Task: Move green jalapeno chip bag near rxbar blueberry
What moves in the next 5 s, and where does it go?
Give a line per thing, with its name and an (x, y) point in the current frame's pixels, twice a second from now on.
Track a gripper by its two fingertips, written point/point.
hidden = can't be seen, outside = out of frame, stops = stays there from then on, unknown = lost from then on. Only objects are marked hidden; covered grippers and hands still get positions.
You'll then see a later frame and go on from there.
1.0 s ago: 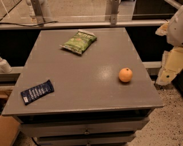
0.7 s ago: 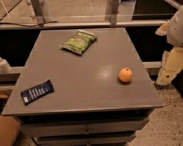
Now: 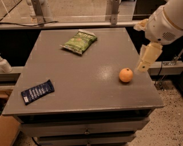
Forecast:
green jalapeno chip bag: (79, 42) (79, 42) (79, 42) (79, 42) (79, 42) (79, 42) (79, 42) (78, 41) (77, 41) (79, 37) (76, 35)
robot gripper: (138, 72)/(135, 28) (119, 63)/(118, 22) (112, 60)/(112, 20) (104, 56)/(109, 19) (94, 51)/(105, 21) (85, 51)/(97, 25) (77, 52)/(89, 31) (74, 50)/(85, 34) (74, 47)/(82, 36) (78, 40)/(83, 32) (77, 38)/(81, 31)

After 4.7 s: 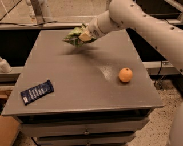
green jalapeno chip bag: (80, 36) (75, 35) (69, 35) (67, 38) (63, 40) (56, 52) (49, 63) (44, 71) (41, 72) (39, 73) (38, 73)
robot gripper: (79, 38)/(84, 31) (75, 38)/(80, 31) (71, 39)/(76, 31) (68, 41)/(73, 32) (65, 44)/(70, 34) (58, 55)/(63, 46) (51, 66)/(56, 57) (46, 74)/(50, 65) (43, 76)/(48, 66) (39, 81)/(47, 66) (36, 89)/(50, 60)

